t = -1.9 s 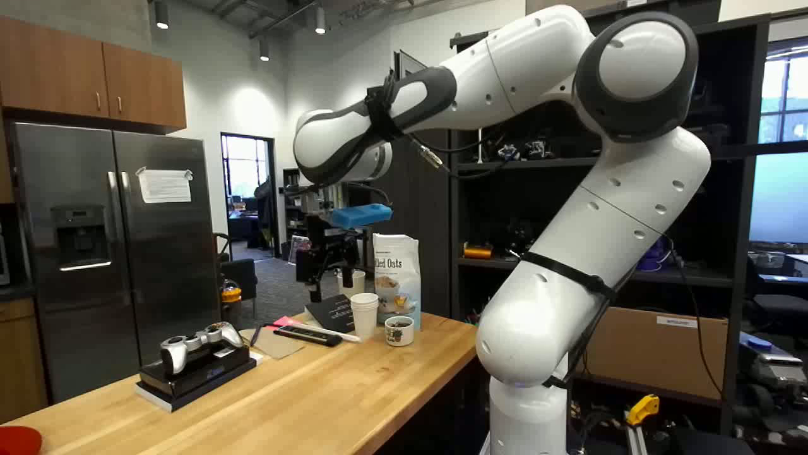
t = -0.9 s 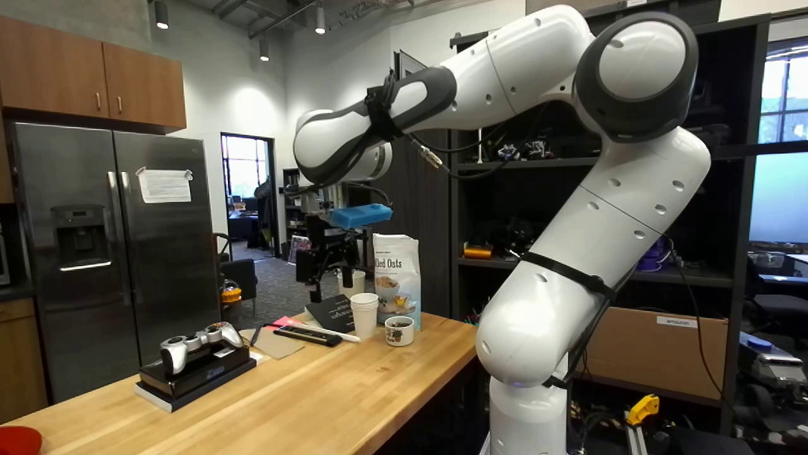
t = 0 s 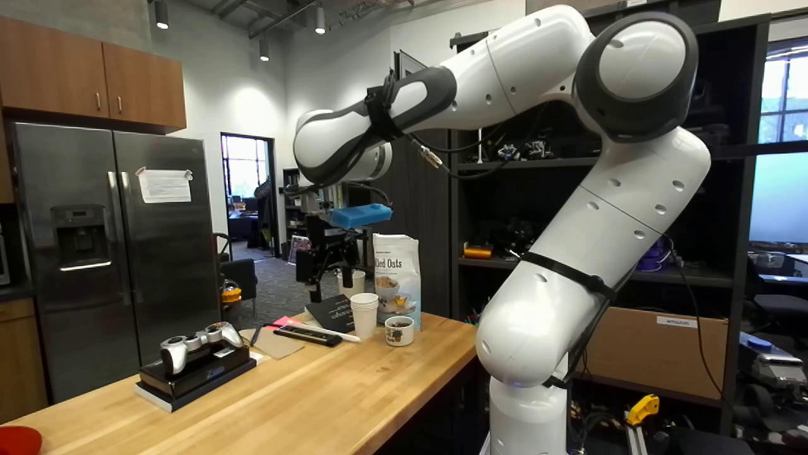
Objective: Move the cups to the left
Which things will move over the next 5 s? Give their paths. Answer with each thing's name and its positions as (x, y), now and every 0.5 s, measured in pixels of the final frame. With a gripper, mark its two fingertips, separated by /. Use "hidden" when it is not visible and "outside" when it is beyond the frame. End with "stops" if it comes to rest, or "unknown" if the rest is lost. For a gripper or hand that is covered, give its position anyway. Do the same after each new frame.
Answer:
gripper: (347, 289)/(318, 303) (347, 289)/(318, 303) (347, 289)/(318, 304) (354, 283)/(325, 298) (351, 263)/(324, 276) (356, 256)/(331, 264) (361, 261)/(339, 269) (361, 276)/(340, 284) (358, 287)/(337, 296) (355, 297)/(334, 306) (357, 305)/(337, 315)

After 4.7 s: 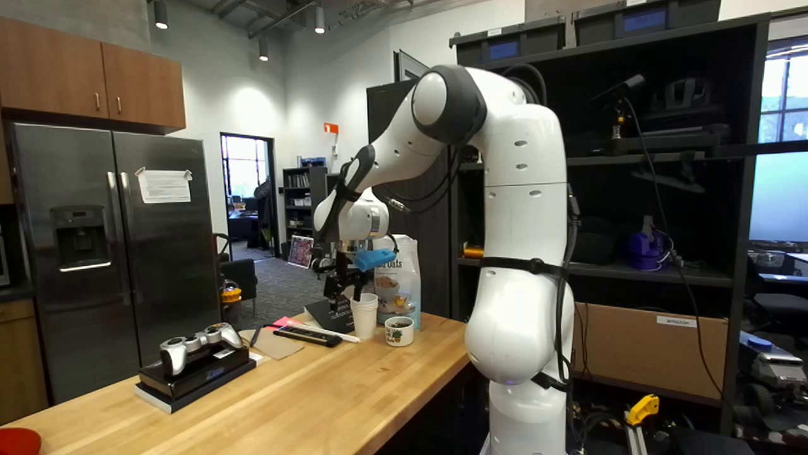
stack of white paper cups: (365, 316) (365, 316) (365, 316) (363, 317) (363, 312) (358, 300) (345, 283) (319, 278) (285, 283) (251, 293) (221, 328)
gripper: (356, 301)/(335, 311) (359, 306)/(338, 316) (368, 314)/(349, 326) (364, 321)/(355, 327) (364, 318)/(360, 321) (362, 301)/(357, 304) (352, 283)/(347, 286) (318, 274)/(314, 278) (286, 285)/(283, 290) (264, 295)/(262, 301) (219, 316)/(220, 323)

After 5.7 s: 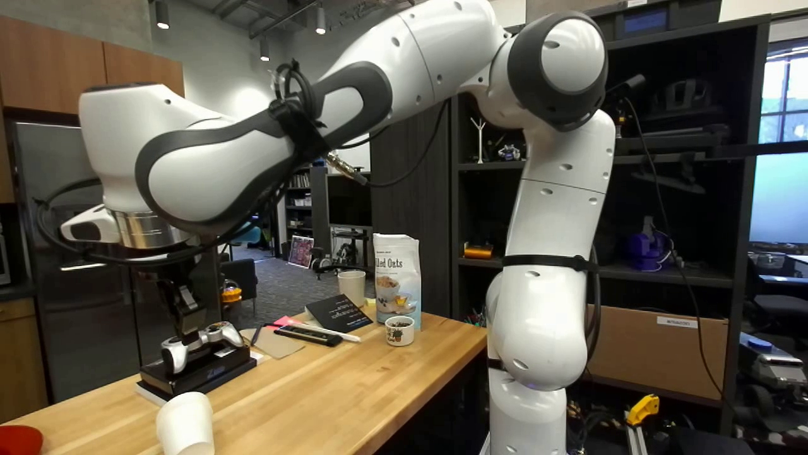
gripper: (186, 335)/(191, 341) (185, 335)/(191, 341) (185, 335)/(191, 342) (183, 334)/(195, 348) (183, 330)/(205, 355) (185, 348)/(204, 375) (183, 368)/(199, 397) (186, 377)/(199, 407) (175, 385)/(184, 417) (160, 390)/(162, 423) (160, 378)/(161, 409)

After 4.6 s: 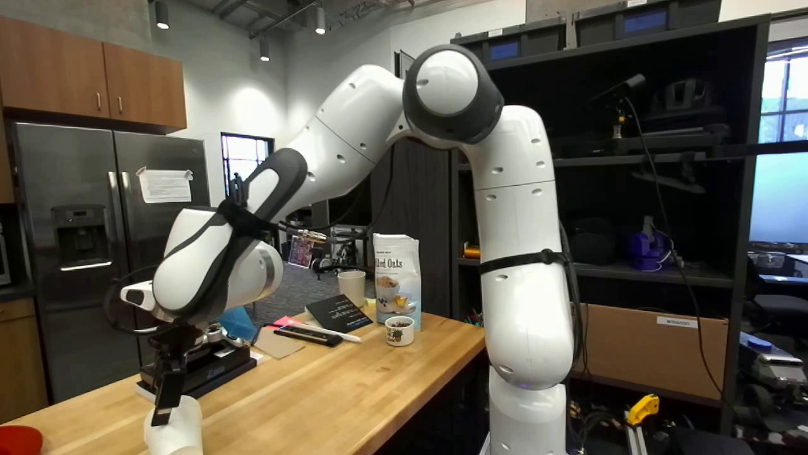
stack of white paper cups: (174, 431) (174, 431) (174, 431) (175, 431) (175, 431) (176, 431) (176, 431) (176, 431) (176, 433) (180, 439) (184, 446)
gripper: (158, 389)/(160, 422) (159, 376)/(161, 407) (180, 362)/(186, 381) (195, 360)/(203, 375) (184, 377)/(192, 391) (173, 392)/(181, 407) (161, 405)/(169, 419) (148, 416)/(154, 426) (169, 403)/(177, 417) (181, 413)/(186, 417) (193, 411)/(193, 411)

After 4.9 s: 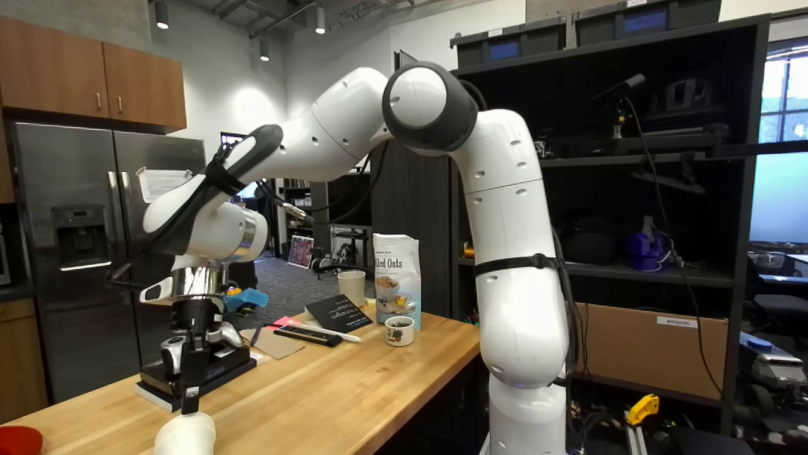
stack of white paper cups: (184, 446) (182, 446) (181, 446) (181, 446) (181, 446) (181, 446) (182, 446) (191, 449) (195, 452) (198, 448) (200, 435)
gripper: (190, 413)/(192, 413) (195, 408)/(195, 408) (198, 392)/(203, 396) (192, 377)/(200, 389) (183, 396)/(193, 405) (180, 425)/(194, 429) (178, 437)/(199, 423) (193, 434)/(215, 412) (200, 442)/(210, 431) (207, 439)/(209, 437) (206, 418)/(207, 417)

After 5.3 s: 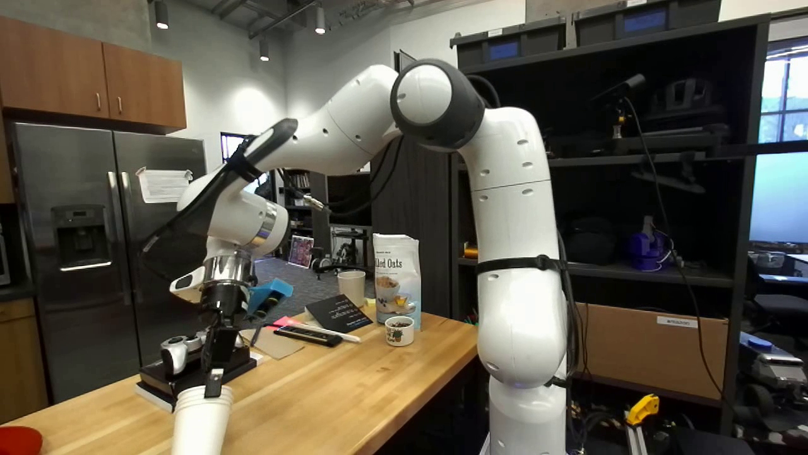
stack of white paper cups: (201, 428) (205, 397) (187, 376) (149, 372) (109, 380) (53, 405) hidden hidden hidden hidden hidden
gripper: (212, 398)/(213, 397) (214, 368)/(215, 368) (196, 351)/(197, 352) (163, 348)/(164, 349) (122, 356)/(125, 357) (72, 379)/(75, 380) (11, 413)/(15, 413) outside outside outside outside

